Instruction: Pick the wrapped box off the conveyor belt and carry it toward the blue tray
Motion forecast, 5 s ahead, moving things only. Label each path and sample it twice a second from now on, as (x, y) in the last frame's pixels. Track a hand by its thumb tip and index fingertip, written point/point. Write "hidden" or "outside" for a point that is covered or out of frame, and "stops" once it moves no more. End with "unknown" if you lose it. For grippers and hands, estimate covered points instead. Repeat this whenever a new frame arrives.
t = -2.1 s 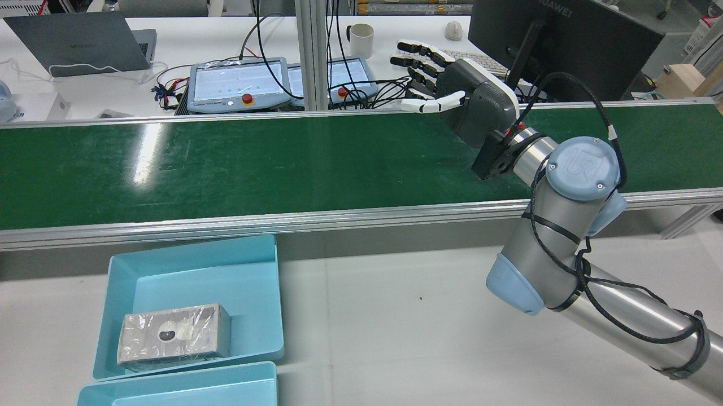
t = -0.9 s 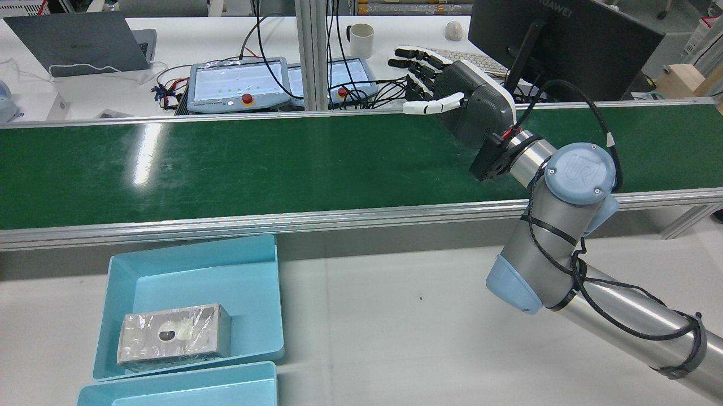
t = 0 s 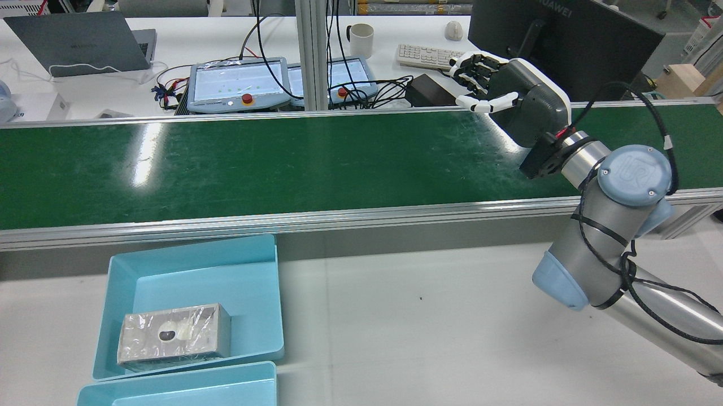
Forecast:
white plastic-wrapped box: hidden hidden hidden hidden (0, 165) (0, 161) (1, 156) (8, 152) (20, 148) (34, 147) (50, 146)
five-fingered robot hand: (456, 100)/(450, 63) (470, 97)/(460, 64) (471, 107)/(469, 58) (486, 102)/(469, 57) (501, 97)/(469, 57) (503, 95)/(469, 56) (497, 99)/(468, 54) (487, 105)/(466, 50) (486, 103)/(464, 50) (485, 103)/(462, 52) (484, 108)/(460, 57)

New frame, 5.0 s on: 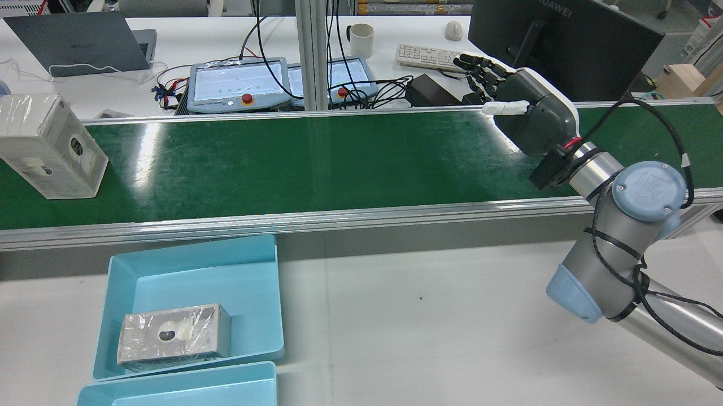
white plastic-wrapped box: (51, 145) (65, 144) (86, 143) (104, 143) (124, 142) (144, 141) (162, 141) (181, 140) (198, 140) (216, 139) (235, 137)
five-fingered robot hand: (483, 108)/(460, 58) (478, 115)/(455, 64) (461, 116)/(453, 65) (461, 122)/(451, 67) (460, 123)/(449, 69) (460, 125)/(446, 72) (458, 127)/(445, 74) (459, 127)/(445, 75) (457, 124)/(445, 76) (455, 126)/(444, 77) (451, 130)/(438, 79)

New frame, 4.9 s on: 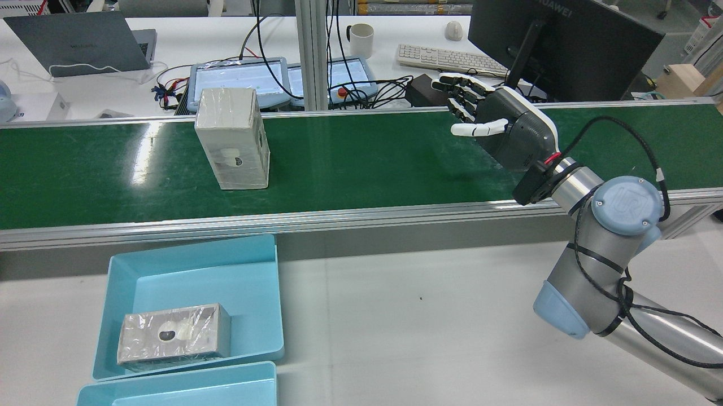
white plastic-wrapped box: (233, 138) (251, 136) (269, 136) (287, 135) (304, 134) (323, 133) (342, 133) (361, 132) (379, 131) (396, 131) (408, 132)
five-fingered robot hand: (451, 130)/(438, 79) (451, 130)/(438, 79) (450, 131)/(438, 81) (448, 132)/(436, 82) (439, 130)/(427, 82) (432, 131)/(419, 85) (429, 133)/(416, 87) (425, 137)/(412, 90) (421, 142)/(409, 94) (417, 144)/(405, 97) (415, 147)/(406, 99)

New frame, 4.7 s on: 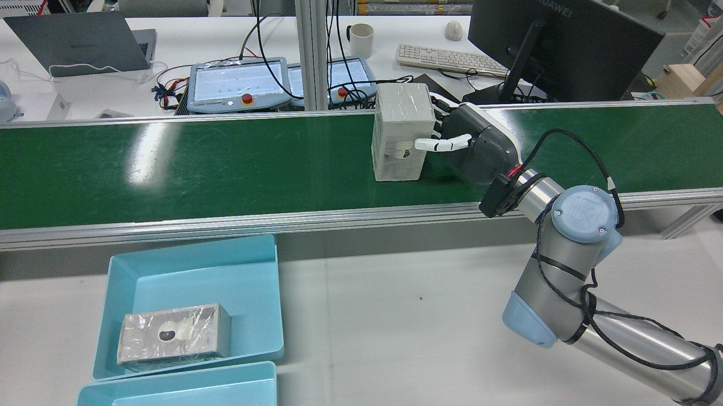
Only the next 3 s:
white plastic-wrapped box: (403, 131) (412, 133) (420, 134) (388, 132) (327, 159) (258, 193) (189, 228)
five-fingered robot hand: (415, 144)/(404, 98) (415, 148)/(407, 100) (415, 152)/(409, 101) (390, 148)/(379, 85) (334, 166)/(320, 107) (270, 191)/(254, 140) (206, 216)/(187, 173)

